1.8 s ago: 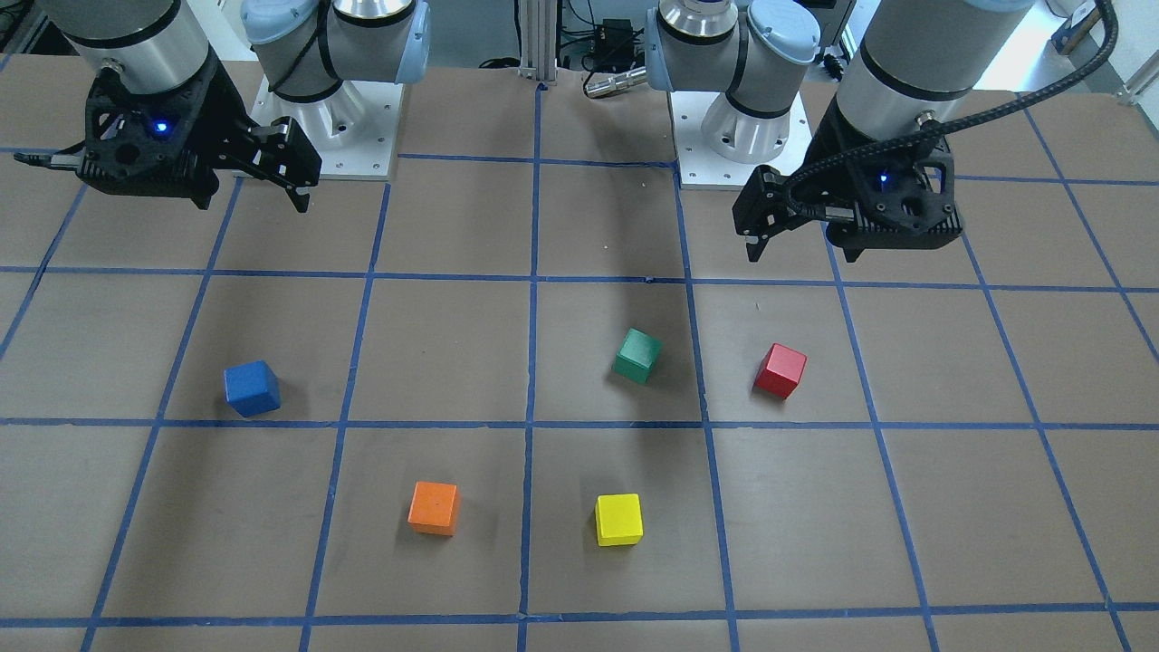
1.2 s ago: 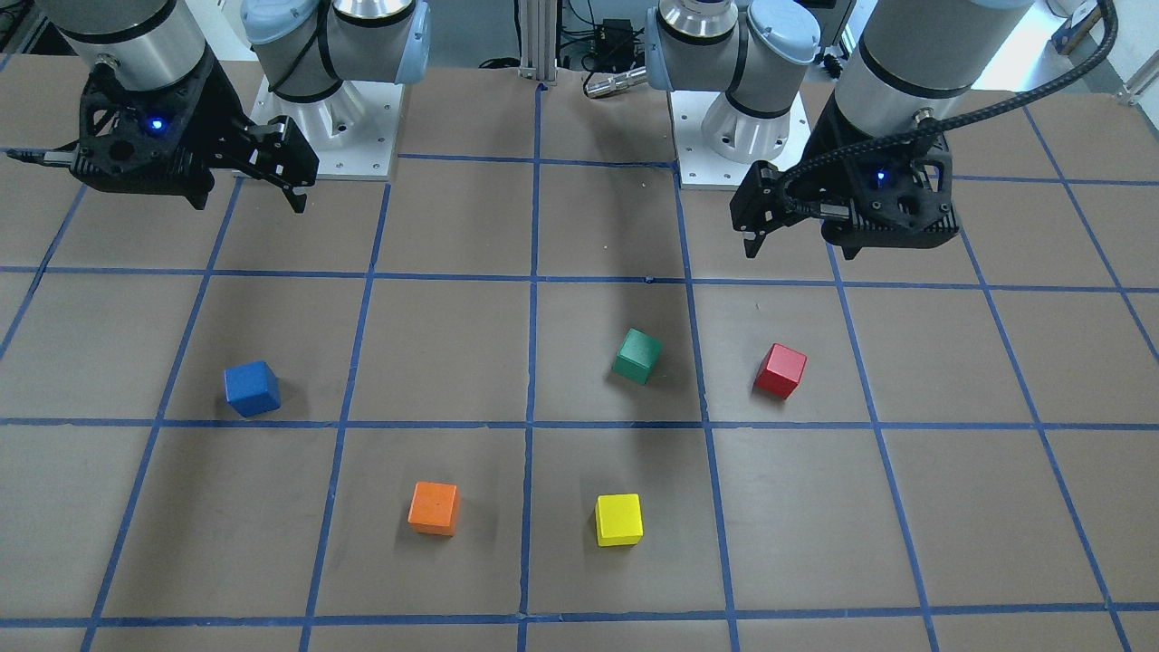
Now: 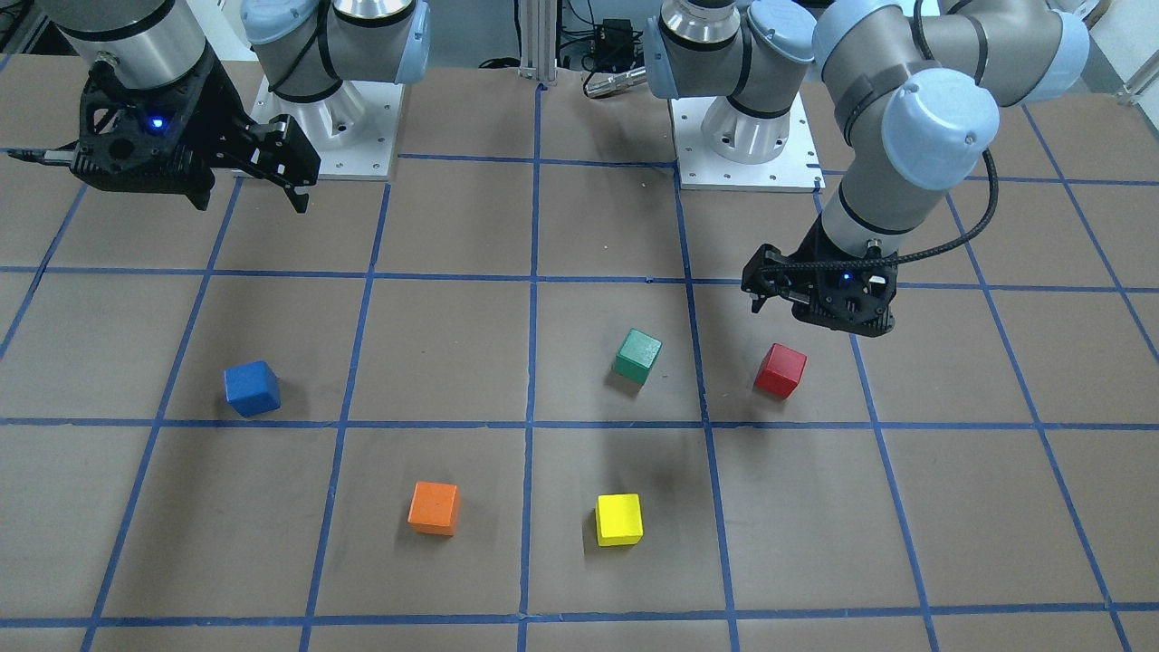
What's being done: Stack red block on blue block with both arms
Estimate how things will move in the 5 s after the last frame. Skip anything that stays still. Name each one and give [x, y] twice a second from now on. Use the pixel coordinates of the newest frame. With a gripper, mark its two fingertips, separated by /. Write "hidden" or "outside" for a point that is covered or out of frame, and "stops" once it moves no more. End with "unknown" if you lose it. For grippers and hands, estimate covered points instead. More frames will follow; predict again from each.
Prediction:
red block: [780, 369] [780, 369] [780, 369] [780, 369] [777, 377] [694, 385] [599, 393] [549, 419] [529, 431] stops
robot's left gripper: [827, 321]/[756, 306] [821, 340]/[758, 324] [816, 362]/[755, 346] [809, 377]/[754, 363] [799, 383]/[762, 375] [716, 383]/[676, 380] [618, 391]/[580, 391] [568, 422]/[529, 425] [554, 429]/[513, 433] [631, 415]/[561, 415] [771, 366]/[693, 359]
robot's right gripper: [301, 207]/[211, 204] [302, 207]/[211, 205] [301, 207]/[210, 205] [300, 208]/[210, 205] [299, 208]/[209, 205] [300, 208]/[209, 205] [298, 209]/[207, 205] [298, 209]/[207, 205] [296, 210]/[206, 206] [298, 210]/[208, 206] [312, 238]/[221, 236]

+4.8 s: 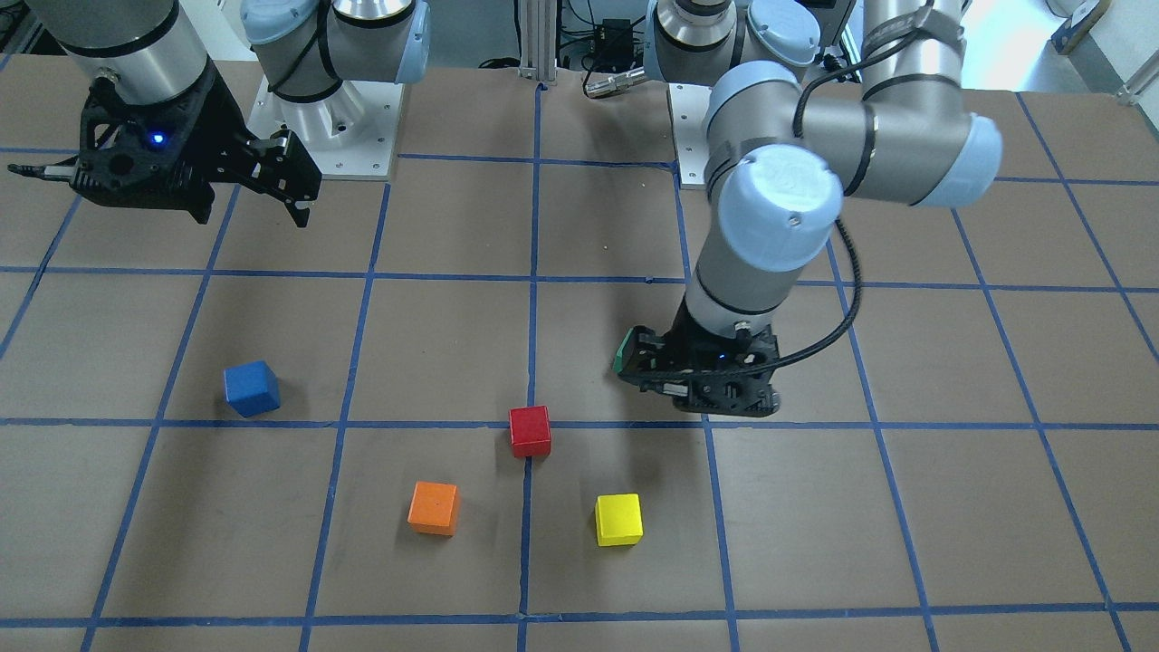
red block: [529, 431] [529, 431] [529, 431] [529, 431] [529, 431] [529, 431] [529, 428] [431, 393] [328, 356] [260, 347] [232, 369]
robot's left gripper: [721, 389]/[646, 385] [818, 321]/[738, 314] [841, 292]/[756, 288] [845, 282]/[758, 281] [843, 285]/[756, 283] stops
robot's right gripper: [303, 221]/[212, 218] [368, 279]/[279, 279] [480, 344]/[397, 349] [545, 390]/[471, 397] [561, 420]/[493, 428] [563, 424]/[499, 432] [549, 426]/[510, 431] [505, 386]/[462, 389] [362, 331]/[314, 335] [260, 340]/[214, 349] [248, 364]/[203, 376]

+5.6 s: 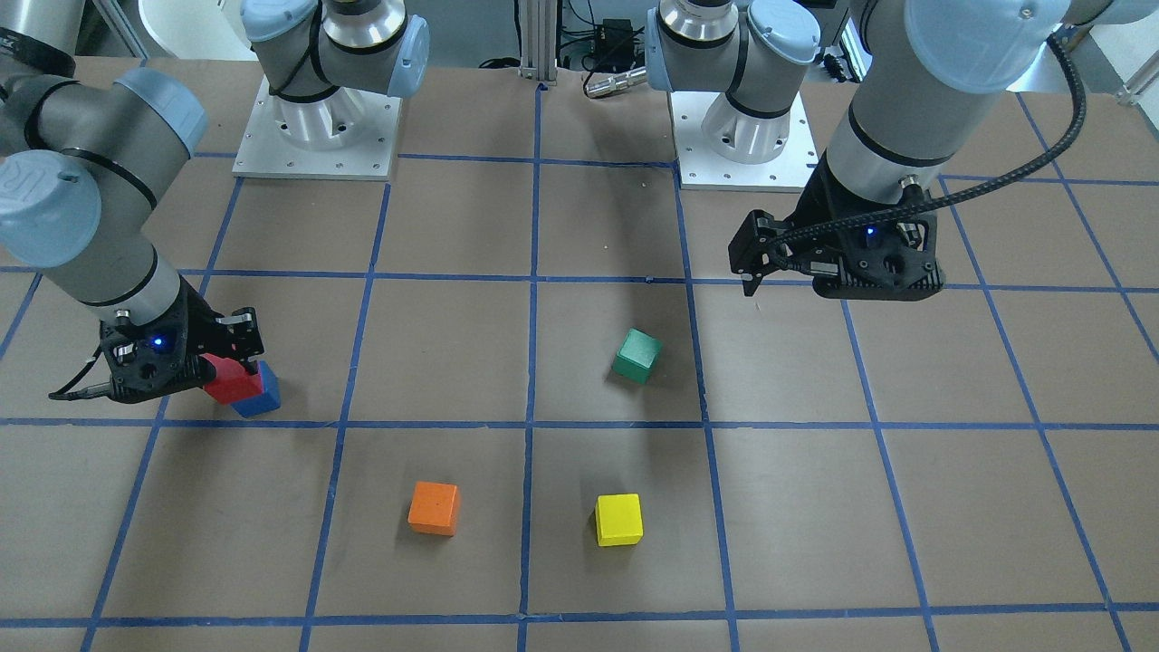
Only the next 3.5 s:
robot's right gripper: [253, 369]/[209, 381] [256, 368]/[214, 380] [254, 366]/[211, 377] [260, 361]/[196, 377] [240, 315]/[161, 330] [244, 245]/[159, 244] [322, 216]/[235, 213] [340, 209]/[254, 207]

